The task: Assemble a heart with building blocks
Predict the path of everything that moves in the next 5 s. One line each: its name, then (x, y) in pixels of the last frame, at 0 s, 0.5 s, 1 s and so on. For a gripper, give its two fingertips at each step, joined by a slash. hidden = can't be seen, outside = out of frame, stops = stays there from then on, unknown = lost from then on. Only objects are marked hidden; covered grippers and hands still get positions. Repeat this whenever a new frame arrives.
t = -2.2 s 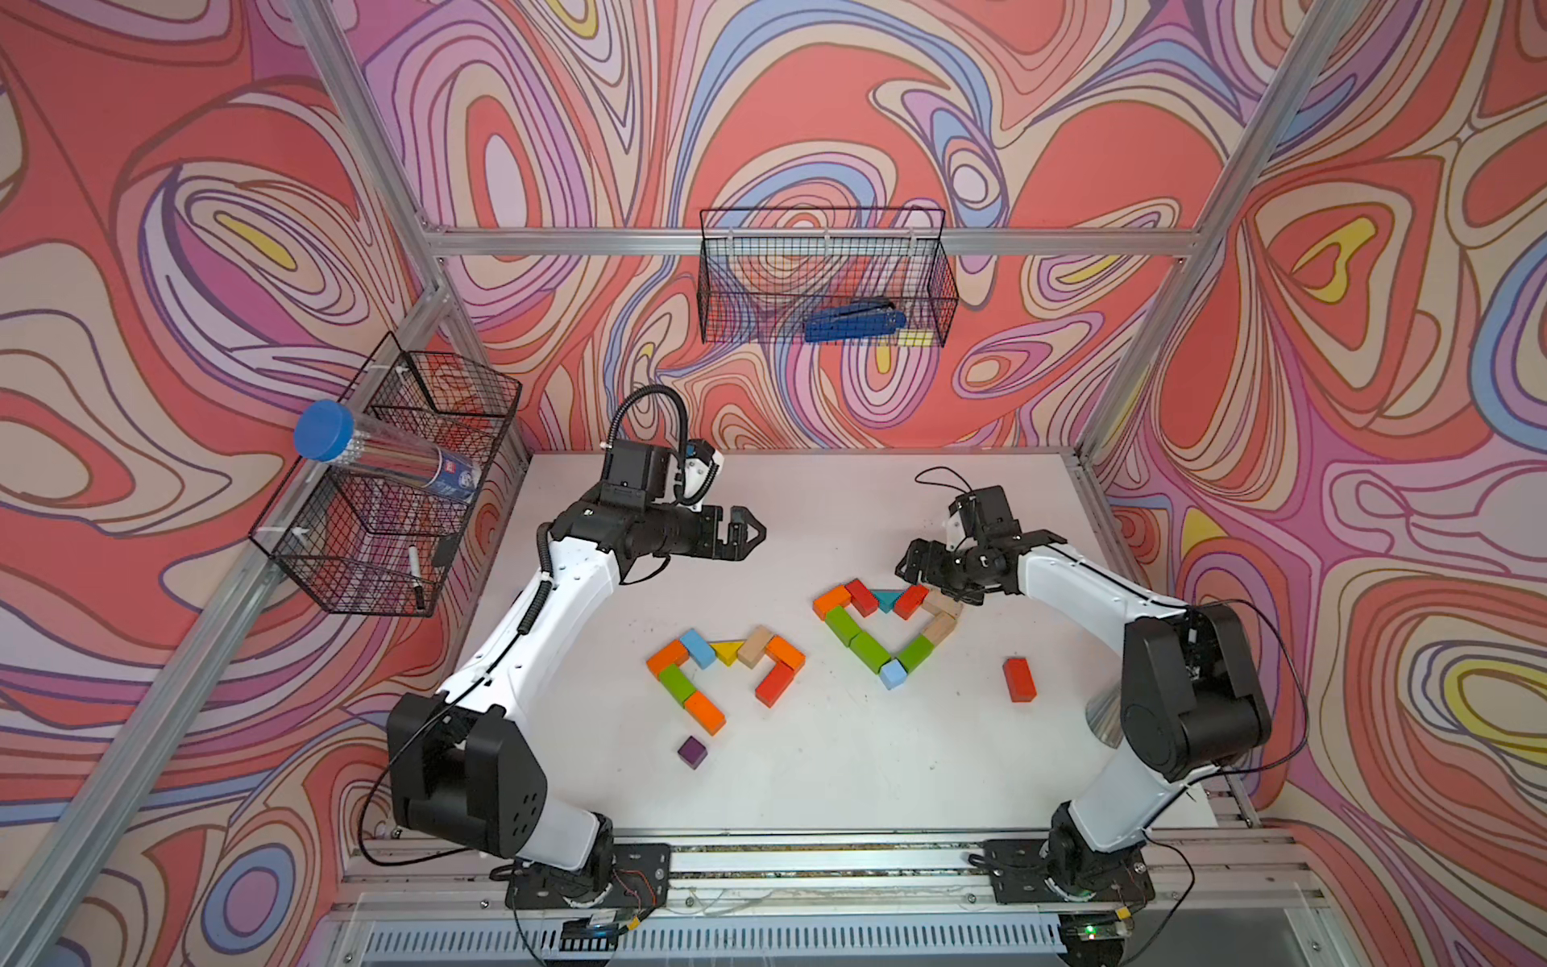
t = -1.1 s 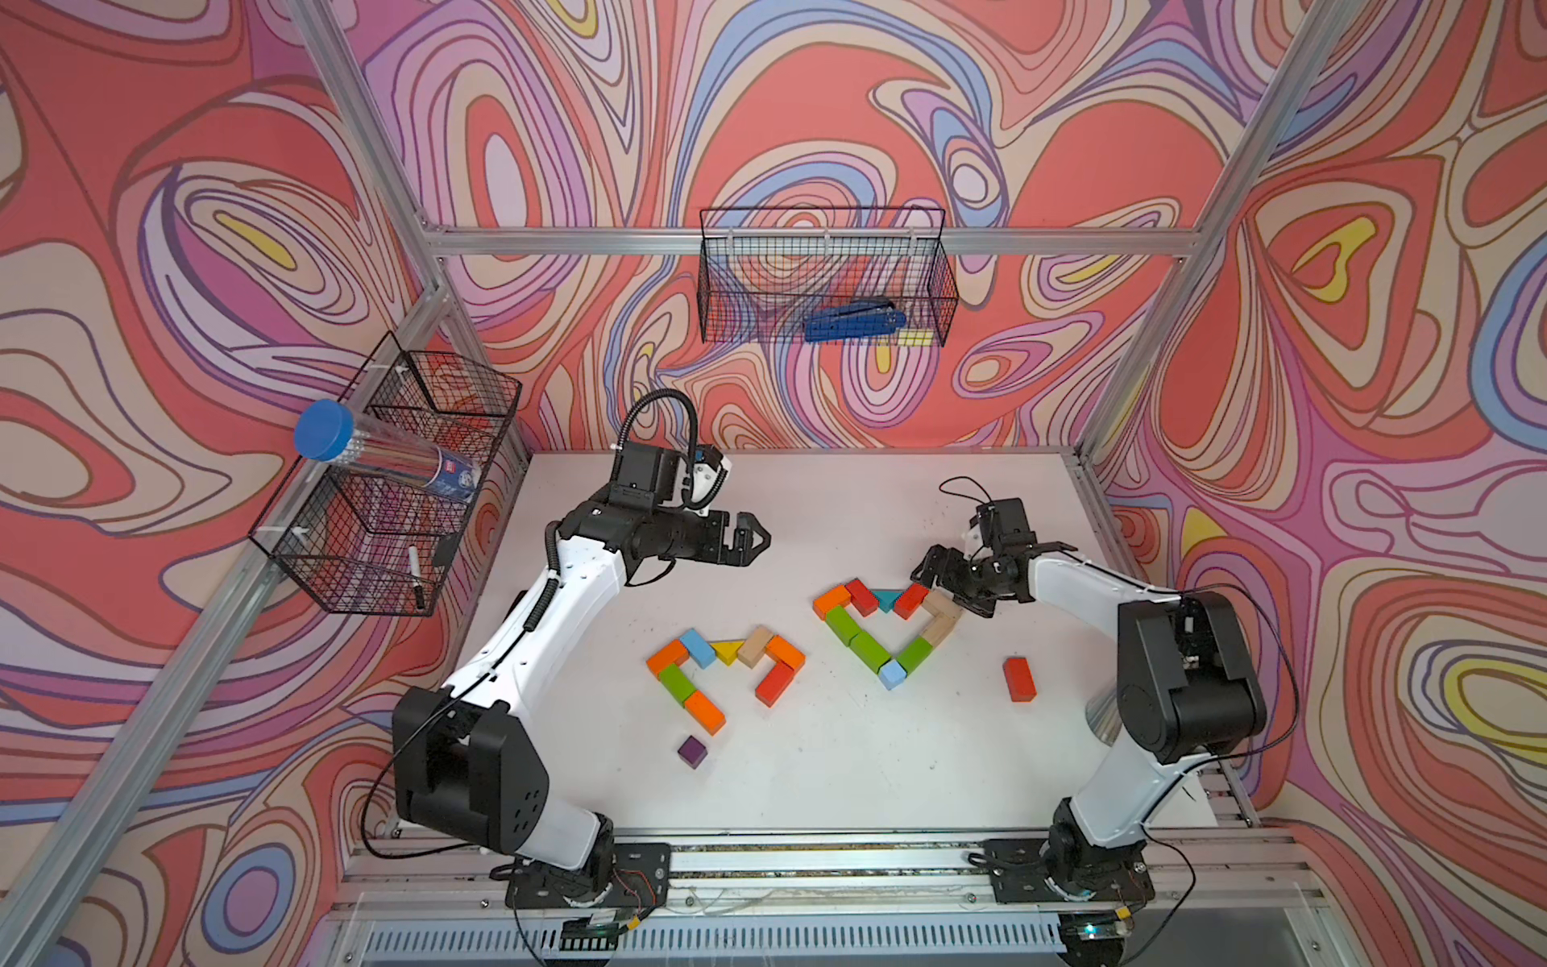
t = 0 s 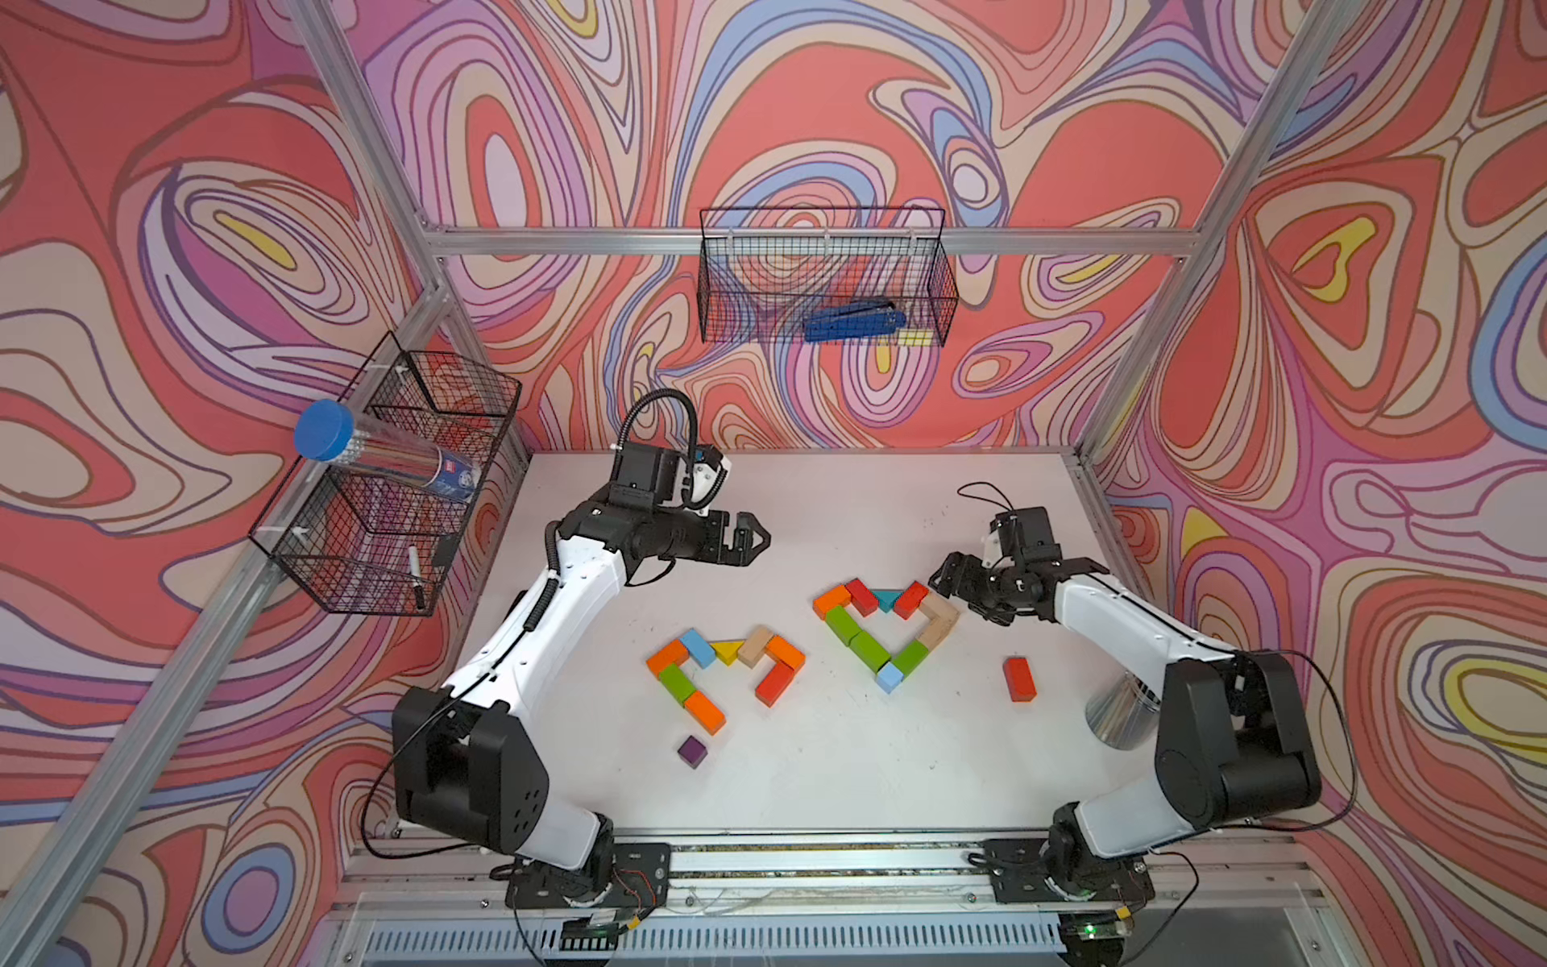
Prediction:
robot's left gripper: (719, 536)/(770, 541) (721, 537)/(771, 542) (724, 538)/(772, 543) (725, 538)/(773, 544) (724, 538)/(773, 543) (724, 537)/(772, 543) (724, 537)/(772, 543) (726, 538)/(774, 544) (774, 562)/(822, 567) (809, 576)/(856, 581) (822, 588)/(869, 594)
robot's right gripper: (930, 582)/(969, 603) (914, 633)/(940, 643) (905, 689)/(920, 693) (864, 635)/(896, 640) (848, 640)/(880, 645) (845, 641)/(877, 646) (835, 627)/(867, 631) (837, 629)/(868, 632) (871, 624)/(912, 632) (893, 634)/(936, 642) (899, 636)/(944, 643)

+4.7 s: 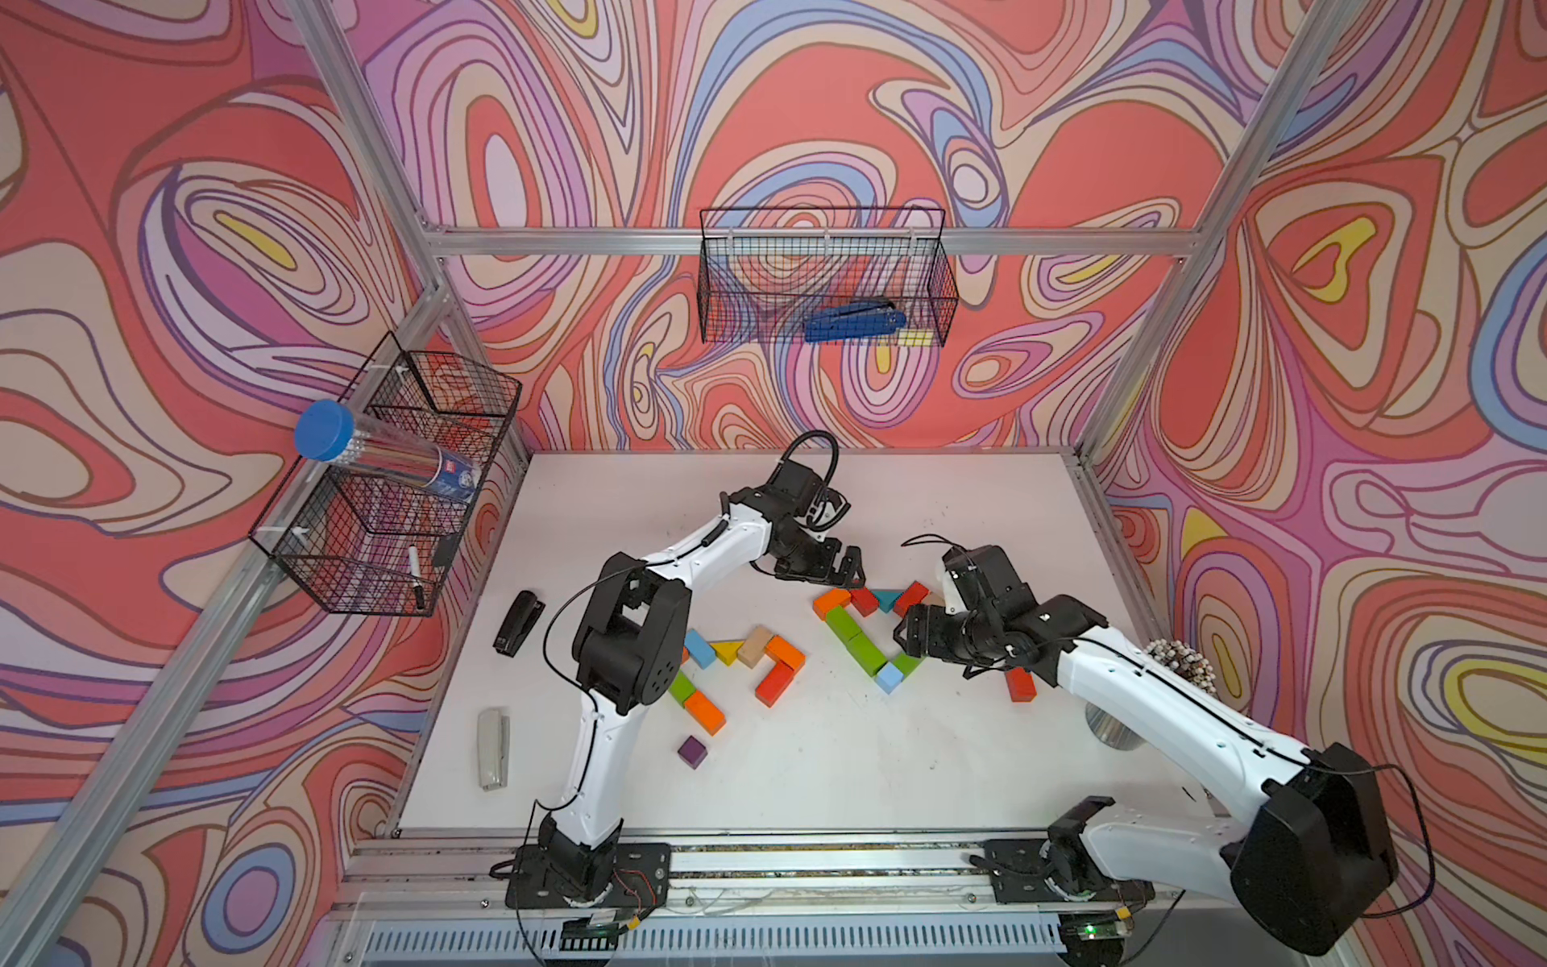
red rectangular block: (1020, 679) (1020, 679) (1020, 679) (1020, 679) (1020, 679) (1020, 679) (1017, 679) (959, 695) (860, 721) (778, 742) hidden
robot's left gripper: (818, 578)/(865, 584) (826, 593)/(873, 599) (828, 598)/(875, 604) (827, 595)/(874, 602) (816, 546)/(867, 559) (780, 574)/(832, 588) (773, 574)/(825, 586) (720, 580)/(774, 584) (708, 590)/(762, 593) stops
robot's right gripper: (895, 635)/(939, 643) (900, 638)/(945, 645) (900, 638)/(945, 645) (914, 644)/(960, 653) (979, 660)/(1026, 682) (999, 664)/(1043, 688) (1010, 670)/(1029, 679) (957, 665)/(975, 673) (824, 721)/(843, 726) (760, 729)/(785, 734) (746, 744)/(778, 749)

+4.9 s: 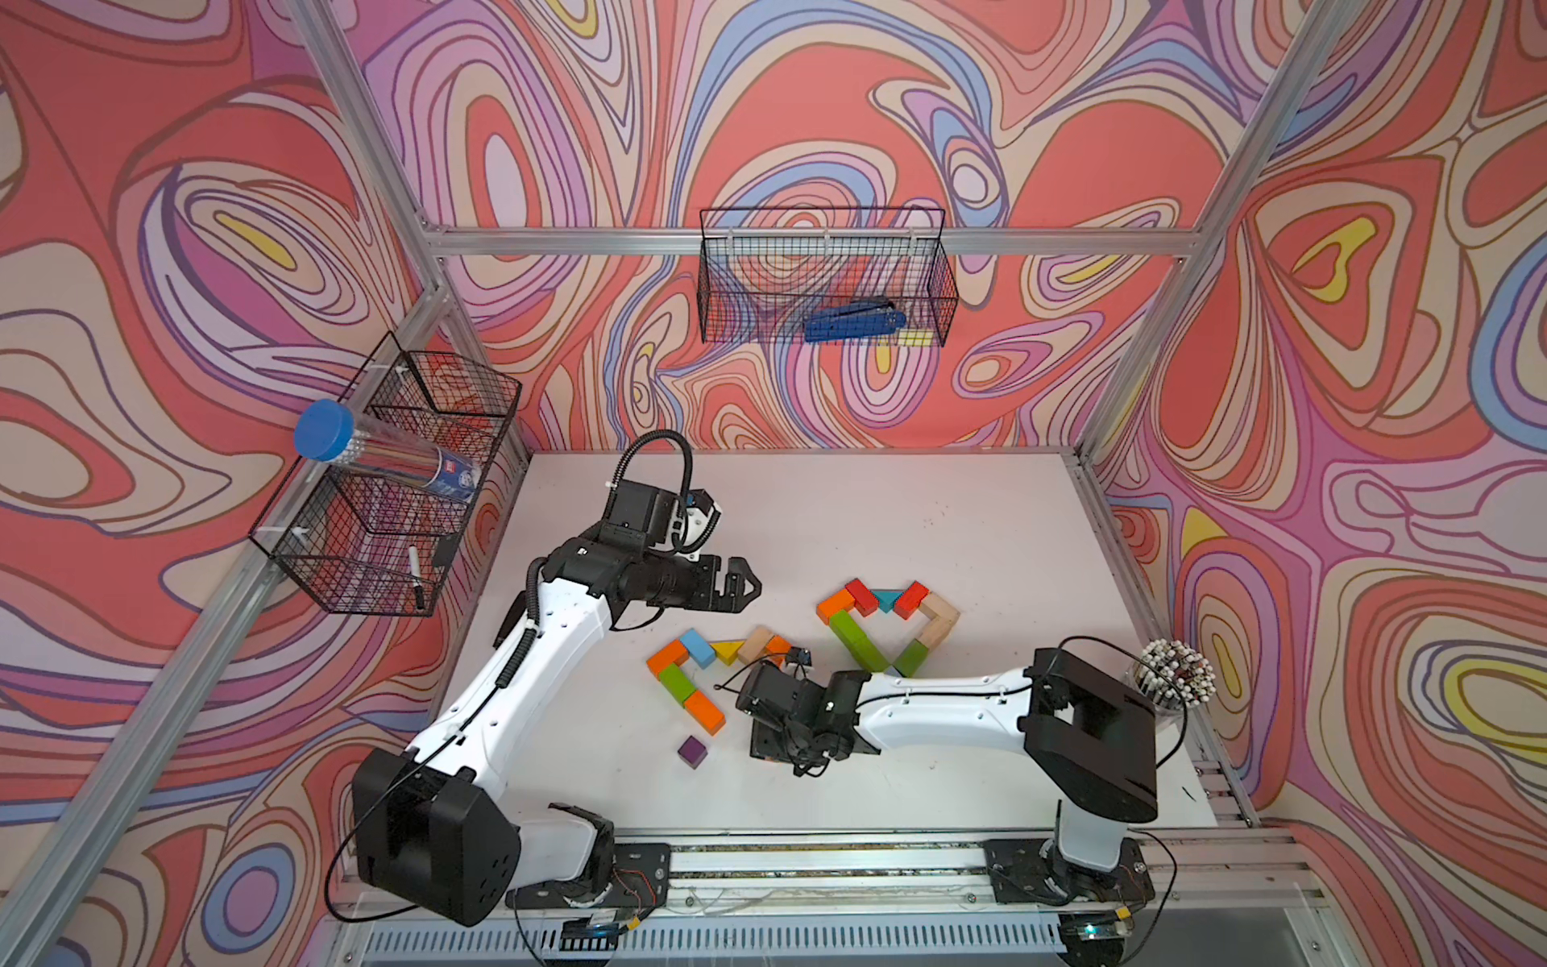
robot's left gripper: (706, 587)/(760, 590) (700, 620)/(750, 622) (714, 696)/(764, 708) (733, 724)/(767, 741) (744, 725)/(775, 744) (752, 724)/(776, 740) (753, 724)/(773, 737) (754, 725)/(770, 736) (753, 723)/(768, 735) (747, 710)/(762, 722) (745, 708)/(760, 720)
robot's right gripper: (753, 740)/(786, 745) (744, 746)/(777, 743) (786, 731)/(835, 704) (824, 721)/(873, 683) (843, 720)/(891, 678) stops

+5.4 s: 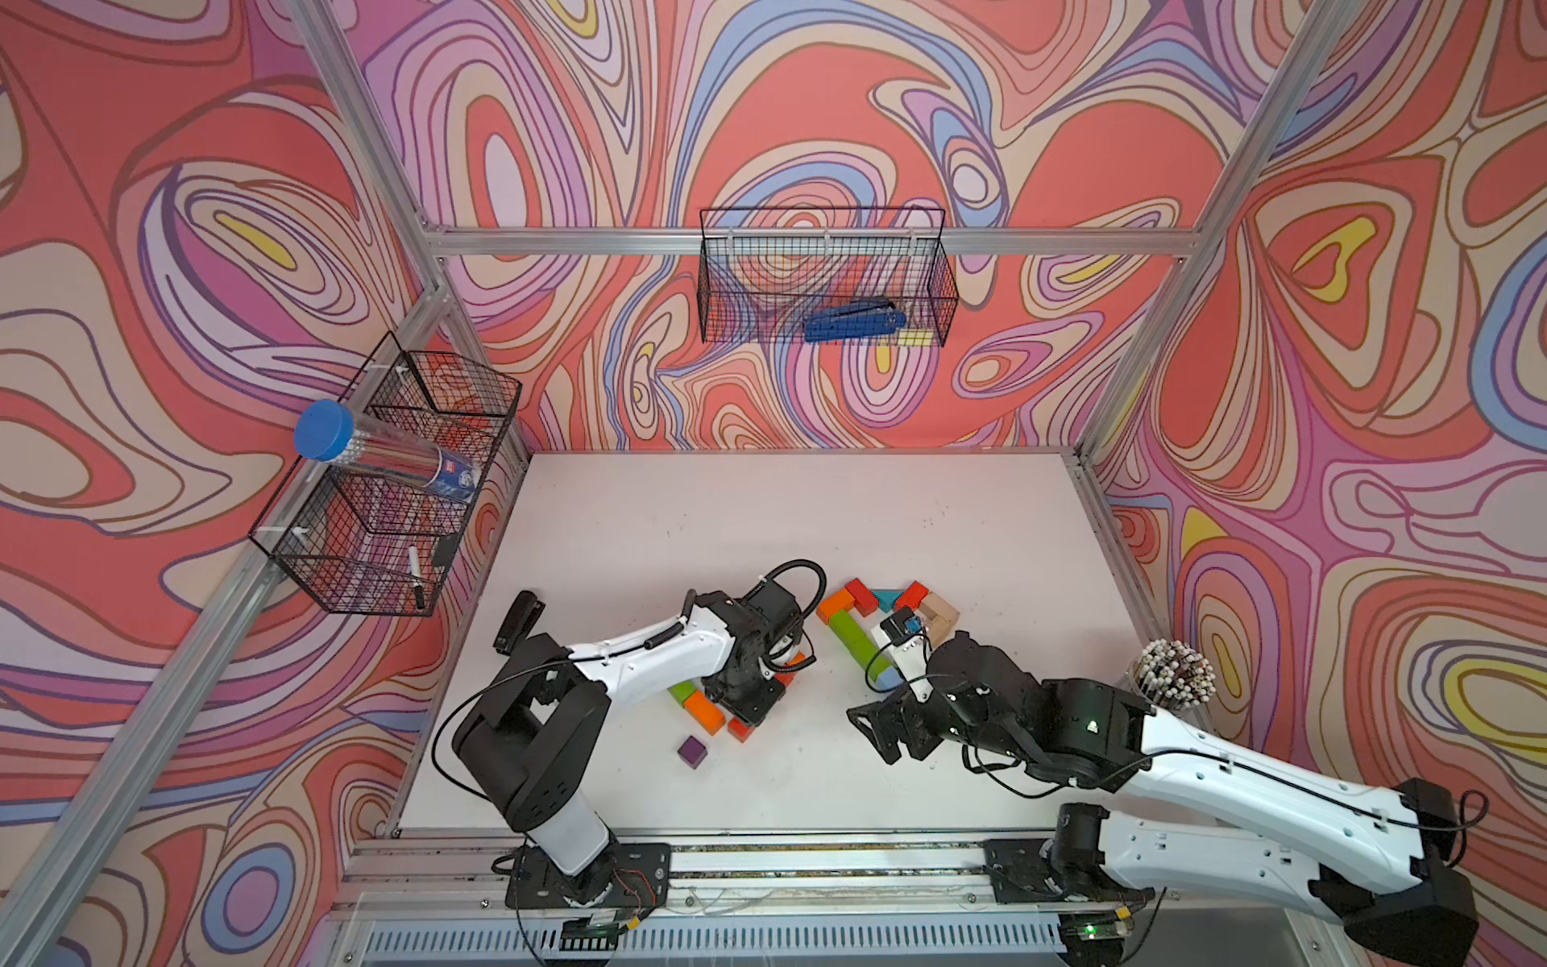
robot's left gripper: (745, 707)/(760, 719) (744, 708)/(759, 719) (746, 704)/(761, 715) (744, 703)/(763, 718) (729, 677)/(770, 697) (669, 737)/(722, 736) (669, 750)/(712, 746) (674, 750)/(711, 746) (679, 751)/(706, 746) (691, 764)/(719, 762) (703, 752)/(731, 750)

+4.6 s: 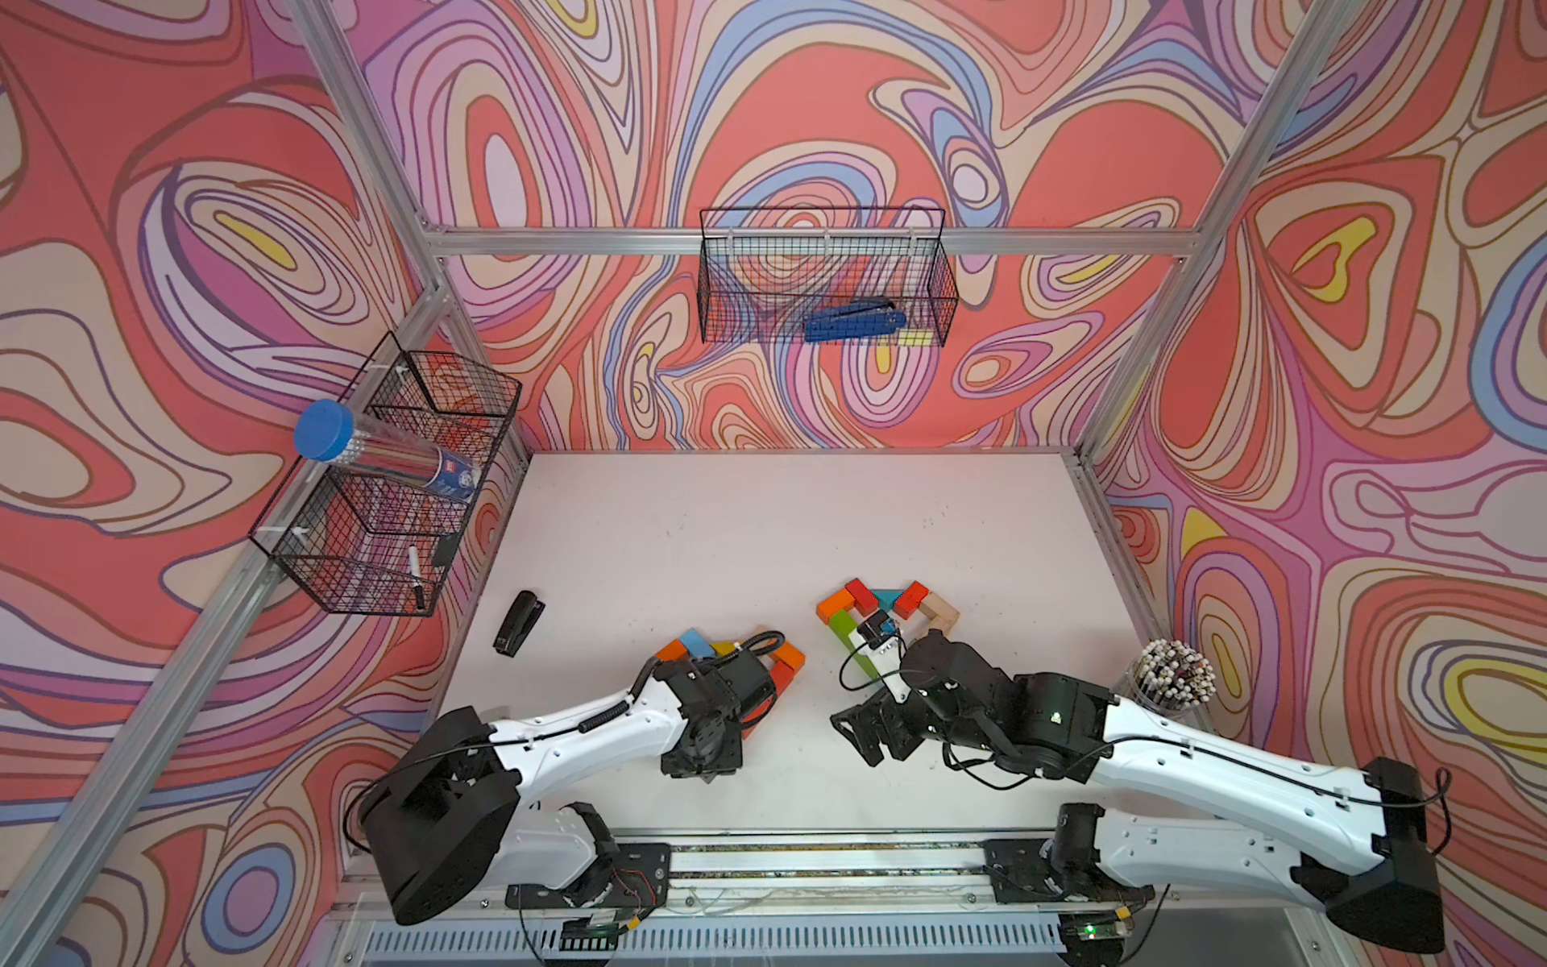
purple cube: (708, 766) (714, 761) (718, 757) hidden hidden hidden hidden hidden hidden (728, 733) (728, 733)
robot's left gripper: (693, 763)/(720, 761) (703, 751)/(732, 749) (700, 751)/(740, 748) (704, 770)/(726, 768) (715, 760)/(734, 760) (717, 755)/(736, 754) (718, 751)/(736, 751) (718, 749)/(738, 749) (711, 743)/(744, 742) (699, 661)/(764, 659) (657, 583)/(719, 574)
robot's right gripper: (834, 721)/(882, 680) (837, 720)/(885, 680) (838, 720)/(886, 681) (838, 721)/(886, 682) (839, 719)/(887, 680) (842, 717)/(891, 679) (844, 718)/(893, 680) (844, 719)/(893, 681) (838, 705)/(888, 669) (835, 630)/(892, 602) (872, 551)/(933, 534)

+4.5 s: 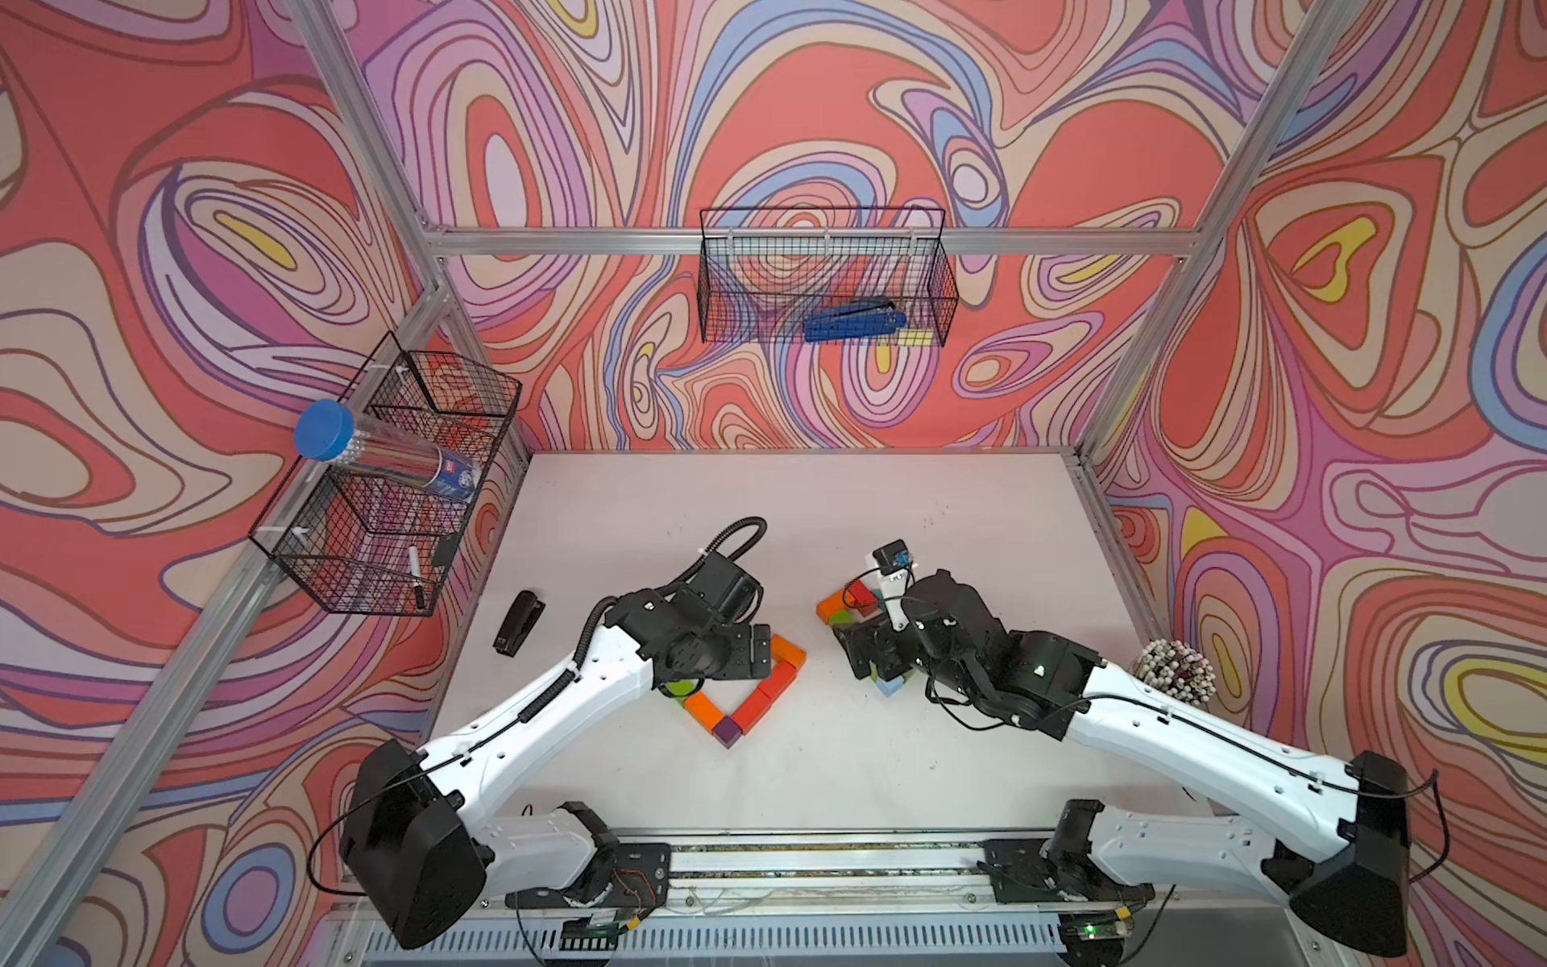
robot's left gripper: (699, 661)/(764, 659) (657, 583)/(719, 574) (668, 625)/(726, 614) (669, 631)/(726, 619) (664, 636)/(722, 625) (661, 646)/(718, 634) (662, 652)/(719, 638) (660, 652)/(717, 638) (652, 614)/(712, 603) (649, 588)/(710, 580) (626, 567)/(688, 565)
robot's right gripper: (835, 630)/(892, 602) (872, 551)/(933, 534) (851, 569)/(909, 552) (849, 578)/(905, 561) (849, 582)/(906, 565) (850, 583)/(906, 566) (849, 584)/(906, 567) (849, 589)/(904, 572) (876, 575)/(937, 562) (907, 576)/(972, 564) (951, 544)/(1016, 543)

